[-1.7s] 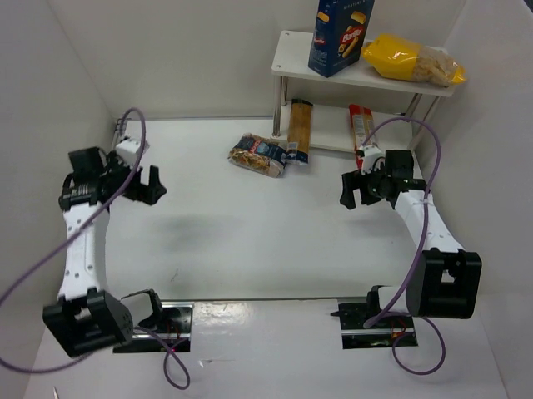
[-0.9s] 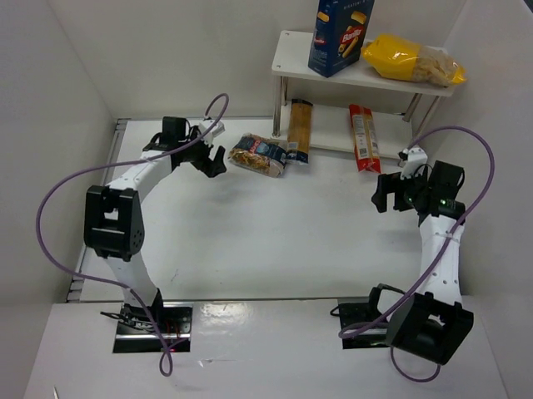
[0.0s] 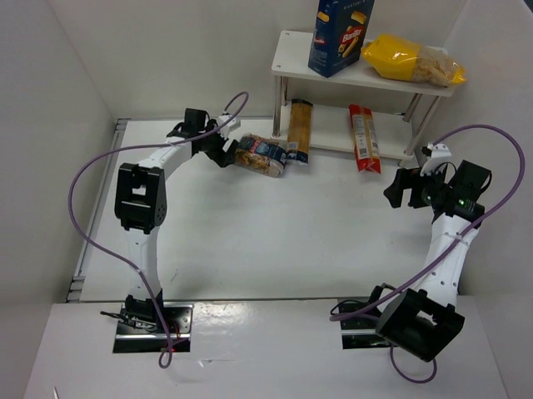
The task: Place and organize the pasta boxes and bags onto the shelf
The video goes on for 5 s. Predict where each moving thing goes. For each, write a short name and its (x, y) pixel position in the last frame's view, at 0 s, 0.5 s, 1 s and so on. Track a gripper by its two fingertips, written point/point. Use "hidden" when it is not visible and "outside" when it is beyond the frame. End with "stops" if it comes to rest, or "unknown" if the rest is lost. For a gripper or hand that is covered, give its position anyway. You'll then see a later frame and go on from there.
clear pasta bag with blue label: (258, 155) (259, 155) (250, 166) (237, 190) (231, 210) (233, 210) (233, 207) hidden hidden (235, 204) (242, 200)
robot's left gripper: (221, 148)/(235, 162) (226, 150)/(238, 164) (232, 168)/(232, 168) (215, 212)/(215, 212) (218, 204)/(218, 204) (217, 207)/(217, 207) (209, 201)/(209, 201) stops
robot's right gripper: (385, 191)/(413, 187) (386, 192)/(413, 188) (384, 192)/(411, 187) (365, 198)/(388, 185) (339, 213)/(355, 193) (295, 232)/(304, 207) (270, 214)/(281, 188) (230, 220)/(240, 190) (242, 236)/(251, 208) stops

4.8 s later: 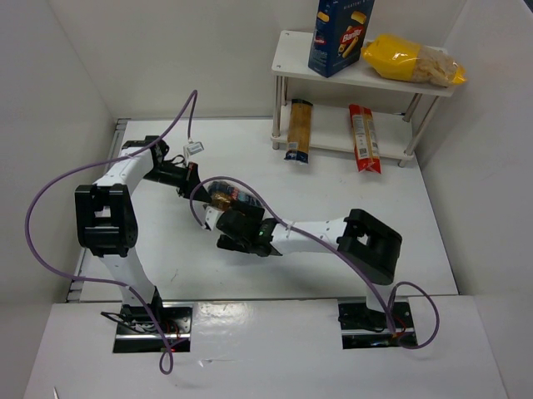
clear pasta bag with blue label: (235, 204) (249, 194) (264, 184) (282, 177) (297, 170) (322, 158) (337, 152) (333, 148) (338, 141) (346, 127) (343, 129)
robot's left gripper: (212, 201)/(212, 201) (211, 202)/(211, 202) (203, 194)/(208, 199) (149, 186)/(166, 191) (134, 199)/(159, 204) (122, 200)/(149, 204) (118, 200)/(146, 203) (116, 201)/(145, 204) (115, 200)/(145, 203) (110, 201)/(140, 204) (110, 202)/(140, 204)
robot's right gripper: (243, 236)/(251, 210) (244, 224)/(255, 201) (250, 212)/(256, 198) (291, 188)/(301, 176) (309, 184)/(320, 173) (330, 170)/(344, 160) (341, 160)/(354, 150) (338, 159)/(345, 149) (339, 153)/(344, 142) (348, 136)/(354, 126) (344, 140)/(349, 130)

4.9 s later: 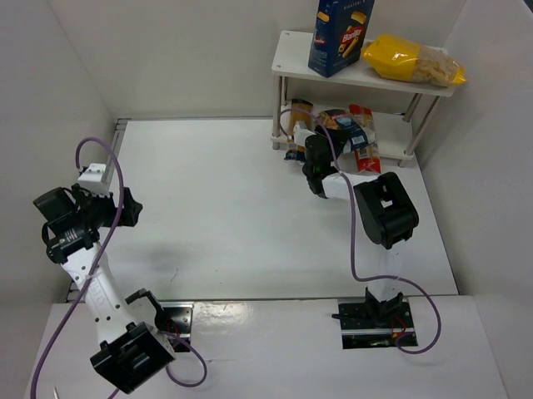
clear pasta bag with blue label: (343, 130) (343, 127) (342, 124) (342, 123) (342, 122) (342, 124) (342, 124) (337, 130) (339, 130) (336, 126) (331, 126)
robot's right gripper: (344, 139)/(349, 130) (344, 133)/(349, 123) (342, 135)/(348, 125) (343, 129)/(349, 120) (344, 130)/(352, 116) (342, 133)/(355, 117) (338, 133)/(355, 116) (335, 140)/(353, 123) (345, 133)/(346, 132) (341, 126)/(342, 125) (330, 132)/(346, 118)

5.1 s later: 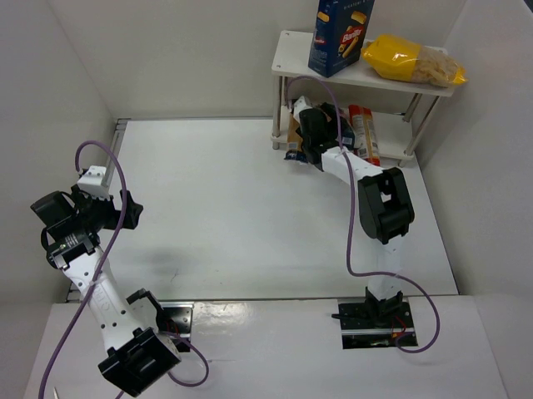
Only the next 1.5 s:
robot's right gripper: (326, 135)/(344, 120) (311, 149)/(332, 132) (311, 188)/(330, 166) (364, 191)/(393, 184)

